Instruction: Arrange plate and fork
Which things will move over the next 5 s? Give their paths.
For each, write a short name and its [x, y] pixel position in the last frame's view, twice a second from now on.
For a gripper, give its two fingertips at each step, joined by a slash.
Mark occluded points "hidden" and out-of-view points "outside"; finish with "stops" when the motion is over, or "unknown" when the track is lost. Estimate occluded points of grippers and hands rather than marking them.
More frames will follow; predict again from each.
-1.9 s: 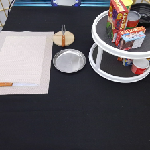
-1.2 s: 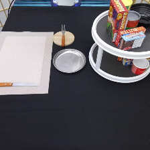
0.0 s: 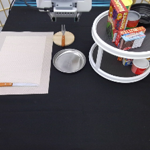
round metal plate: [69, 61] [69, 61] [69, 61] [69, 61] [69, 61] [69, 61] [67, 61] [61, 60] [53, 60] [45, 60] [37, 60]
gripper: [56, 21]/[74, 21] [56, 34]/[74, 34] [56, 46]/[73, 46] [58, 55]/[75, 55] [59, 60]/[75, 60] [58, 62]/[74, 62] [56, 63]/[72, 62] [51, 61]/[66, 61] [43, 59]/[58, 60] [35, 59]/[50, 60] [26, 59]/[41, 62]

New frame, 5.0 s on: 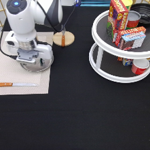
round metal plate: [37, 60] [27, 59] [18, 59] [17, 59] stops
gripper: [26, 59]/[41, 62] [15, 57]/[30, 61] [6, 57]/[21, 62] [7, 58]/[22, 62] [14, 50]/[30, 53] [21, 39]/[38, 42] [31, 32]/[48, 34] [43, 28]/[60, 29] [53, 29]/[69, 29] [55, 31]/[70, 29] [55, 36]/[70, 34]

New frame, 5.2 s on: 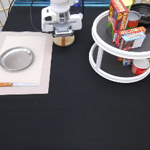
fork with wooden handle: [63, 36] [63, 36] [63, 36] [63, 36] [64, 36] [63, 36] [54, 32] [46, 29] [40, 28] [35, 28] [31, 28]
gripper: [55, 37]/[70, 36] [57, 40]/[71, 39] [57, 40]/[71, 39] [57, 40]/[70, 39] [61, 40]/[66, 40] [62, 40]/[65, 40] [53, 36]/[55, 36] [42, 34]/[45, 34] [35, 32]/[38, 32] [32, 31]/[34, 31] [27, 30]/[29, 31]

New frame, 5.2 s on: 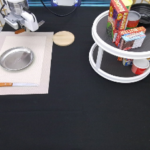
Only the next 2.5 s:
fork with wooden handle: [30, 27] [29, 29] [29, 32] [28, 35] [26, 38] [25, 39]
gripper: [25, 29]/[27, 31] [24, 30]/[25, 32] [24, 32]/[24, 34] [23, 34]/[23, 36] [22, 39]/[21, 40] [20, 38]/[19, 40]

